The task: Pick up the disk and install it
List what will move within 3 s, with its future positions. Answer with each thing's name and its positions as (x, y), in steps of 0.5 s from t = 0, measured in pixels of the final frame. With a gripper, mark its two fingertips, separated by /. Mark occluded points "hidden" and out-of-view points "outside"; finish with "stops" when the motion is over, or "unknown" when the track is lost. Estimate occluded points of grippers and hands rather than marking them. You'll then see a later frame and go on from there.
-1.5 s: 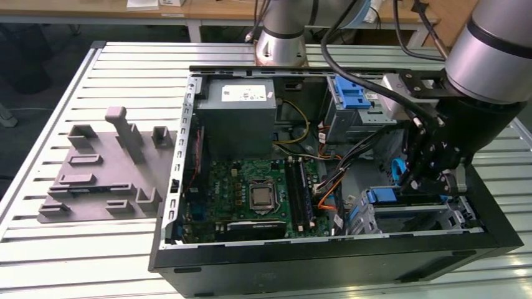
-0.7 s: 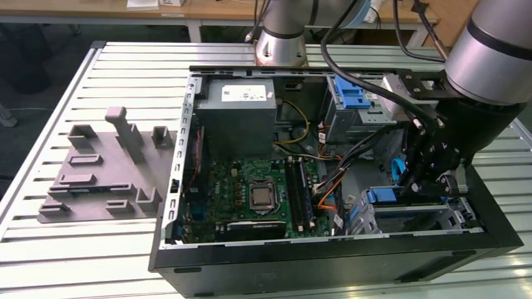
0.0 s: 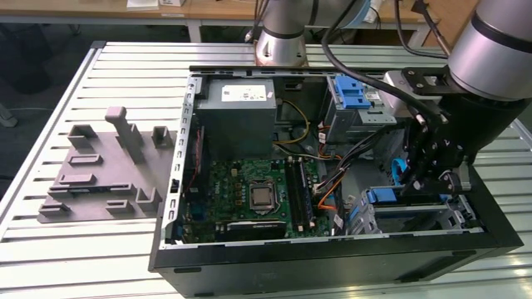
gripper: (406, 183)/(410, 191) (408, 181)/(412, 189) (410, 178)/(414, 187) (413, 175)/(417, 184) (414, 174)/(417, 182) (415, 178)/(416, 178) (416, 178)/(416, 178)

